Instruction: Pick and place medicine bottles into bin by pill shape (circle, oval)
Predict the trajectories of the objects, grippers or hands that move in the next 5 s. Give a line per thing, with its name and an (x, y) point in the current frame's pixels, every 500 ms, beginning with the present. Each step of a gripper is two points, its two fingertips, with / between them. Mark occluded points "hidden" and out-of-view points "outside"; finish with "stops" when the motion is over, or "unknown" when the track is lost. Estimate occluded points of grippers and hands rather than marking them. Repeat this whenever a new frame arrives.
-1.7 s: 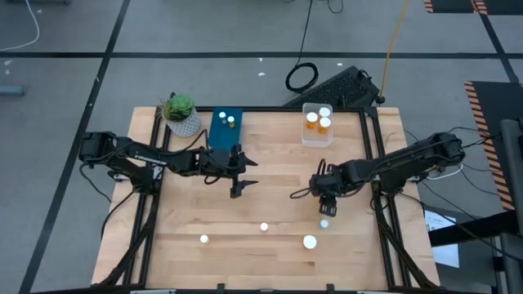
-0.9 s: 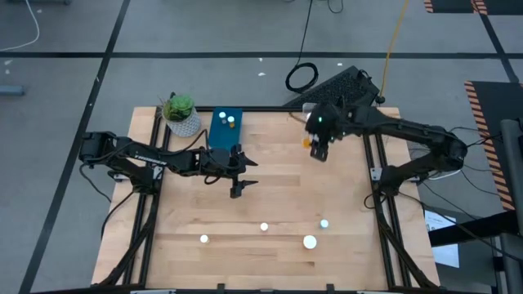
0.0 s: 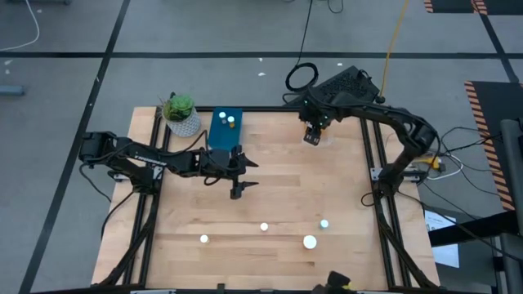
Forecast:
robot's left gripper: (258, 166)/(258, 183) (258, 166)/(258, 183) (258, 166)/(258, 183) (259, 168)/(258, 185) (256, 182)/(254, 198) (251, 198)/(248, 216) (260, 211)/(253, 228) (268, 217)/(261, 233) stops
robot's right gripper: (309, 132)/(312, 124) (307, 136)/(311, 127) (305, 134)/(309, 125) (305, 131)/(310, 121) (306, 139)/(312, 127) (308, 161)/(312, 148) (308, 164)/(311, 151) stops

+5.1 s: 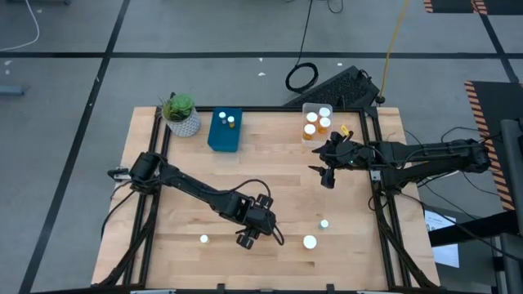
robot's left gripper: (267, 220)/(263, 229) (267, 220)/(263, 230) (267, 220)/(263, 230) (267, 222)/(263, 228) (263, 207)/(261, 214) (249, 153)/(248, 160) (228, 112)/(229, 119) (220, 118)/(222, 124) (220, 120)/(222, 126) (220, 123)/(222, 128) (217, 119)/(222, 130)

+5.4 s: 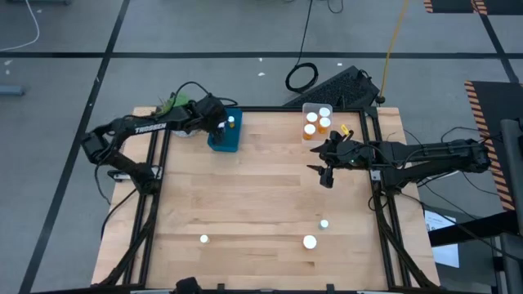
small vial with pale blue cap: (324, 225) (324, 225) (324, 225) (324, 225) (324, 225) (324, 225) (324, 225) (324, 225) (323, 223) (310, 213) (293, 203)
robot's left gripper: (218, 117)/(223, 129) (221, 132)/(225, 146) (231, 150)/(232, 165) (233, 152)/(234, 167) (236, 150)/(238, 166) (238, 148)/(240, 163) (239, 146)/(241, 161) (239, 146)/(241, 161) (239, 146)/(241, 161) (243, 146)/(246, 161) (255, 161)/(255, 177)
robot's right gripper: (307, 164)/(311, 150) (309, 173)/(312, 159) (326, 206)/(328, 193) (333, 228)/(332, 215) (333, 228)/(329, 216) (331, 229)/(328, 218) (326, 230)/(323, 219) (324, 230)/(320, 220) (321, 228)/(319, 222) (314, 224)/(312, 219) (293, 208)/(293, 203)

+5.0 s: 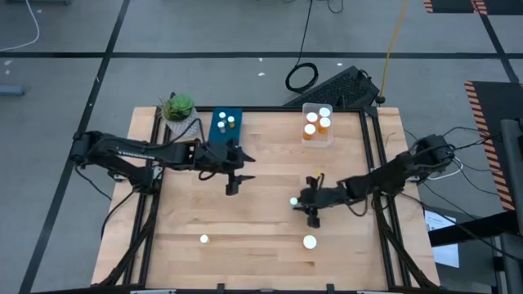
small vial with pale blue cap: (293, 203) (289, 193) (286, 185) (286, 185) (286, 185) (286, 185) (286, 185) (285, 185) hidden (238, 133) (234, 129)
robot's left gripper: (255, 161)/(255, 177) (265, 172)/(263, 191) (280, 172)/(278, 189) (285, 173)/(282, 190) (287, 175)/(284, 189) (287, 177)/(285, 188) (287, 178)/(285, 188) (286, 180)/(285, 186) (276, 172)/(275, 179) (250, 137)/(251, 144) (231, 122)/(234, 128)
robot's right gripper: (293, 208)/(293, 203) (283, 191)/(284, 186) (285, 191)/(286, 186) (285, 191)/(286, 186) (284, 190)/(285, 186) (284, 190)/(285, 186) (284, 190)/(285, 186) (284, 190)/(285, 185) (287, 193)/(290, 179) (295, 194)/(297, 180) (295, 192)/(297, 178)

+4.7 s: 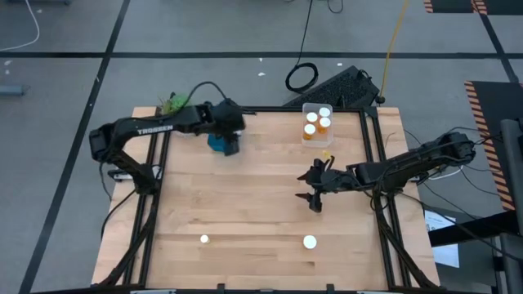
robot's left gripper: (238, 129)/(240, 135) (230, 122)/(232, 128) (230, 126)/(232, 131) (232, 129)/(234, 135) (232, 128)/(234, 134) (231, 128)/(233, 134) (230, 128)/(232, 133) (230, 127)/(233, 134) (229, 123)/(233, 135) (221, 128)/(225, 142) (213, 169)/(214, 185)

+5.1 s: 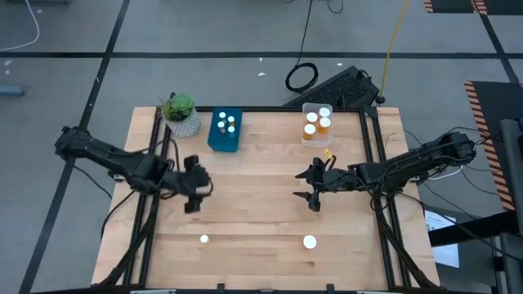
small white-capped vial: (204, 239) (204, 239) hidden hidden hidden hidden hidden hidden hidden hidden (222, 140)
robot's left gripper: (211, 177)/(212, 193) (207, 217)/(205, 233) (204, 230)/(202, 246) (205, 232)/(203, 246) (206, 232)/(205, 242) (207, 230)/(206, 242) (207, 232)/(206, 242) (207, 232)/(206, 240) (211, 216)/(209, 223) (219, 163)/(219, 170) (217, 131)/(219, 137)

